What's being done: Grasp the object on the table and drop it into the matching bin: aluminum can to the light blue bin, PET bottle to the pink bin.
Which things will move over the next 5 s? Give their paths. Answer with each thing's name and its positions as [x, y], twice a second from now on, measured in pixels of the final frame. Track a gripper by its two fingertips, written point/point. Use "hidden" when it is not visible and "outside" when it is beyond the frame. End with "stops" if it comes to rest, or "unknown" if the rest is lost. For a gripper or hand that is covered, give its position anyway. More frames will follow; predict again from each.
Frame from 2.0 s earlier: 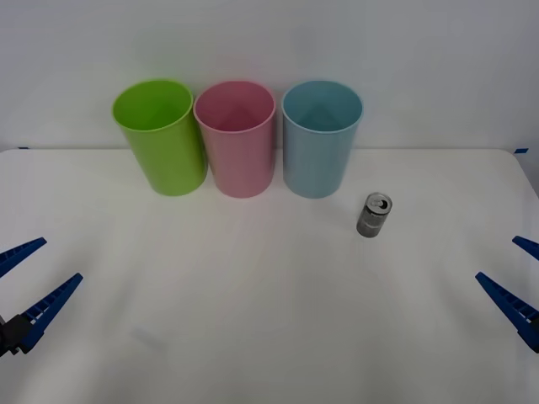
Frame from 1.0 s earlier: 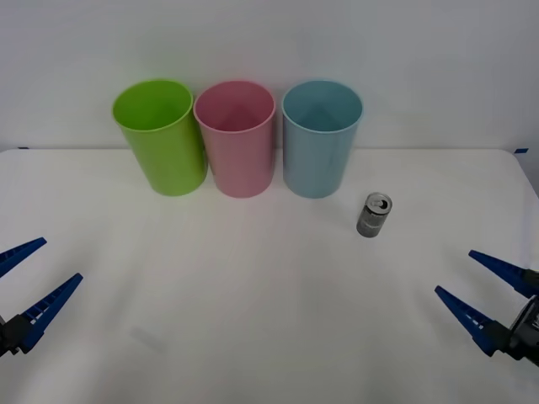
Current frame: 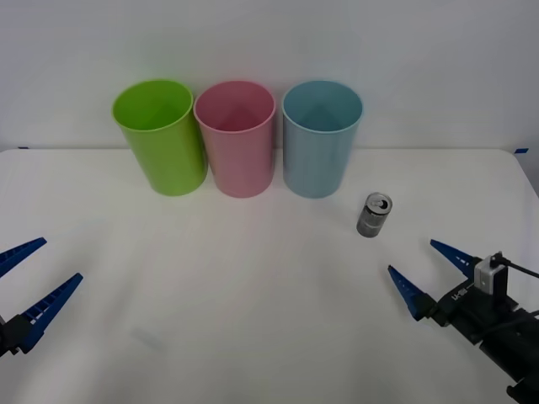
aluminum can: [374, 215] [374, 215] [374, 215] [374, 215] [374, 215] [373, 215] [368, 215] [371, 213] [379, 202] [383, 177] [383, 135]
robot's right gripper: [395, 267]/[434, 244] [376, 253]/[416, 233] [360, 239]/[399, 222] [350, 224]/[389, 209] [341, 217]/[379, 202] [344, 215]/[376, 203] [356, 209]/[360, 208] [359, 205]/[361, 204] [366, 196]/[369, 195] [367, 171]/[370, 169] [367, 127]/[370, 126]

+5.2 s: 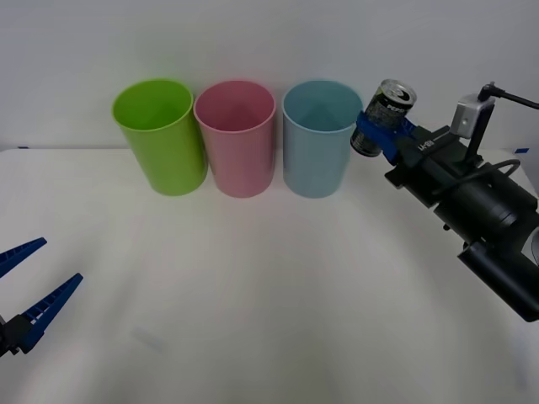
aluminum can: [383, 118] [363, 86] [344, 66] [332, 63] [322, 99] hidden hidden hidden hidden hidden hidden
robot's right gripper: [365, 107]/[368, 106] [346, 76]/[349, 75] [332, 56]/[335, 55] [321, 53]/[324, 53] [309, 55]/[335, 52] [299, 56]/[347, 50] [309, 74]/[357, 64] [330, 114]/[377, 98] [368, 179]/[414, 151] [400, 231]/[445, 194] [422, 279]/[465, 241]

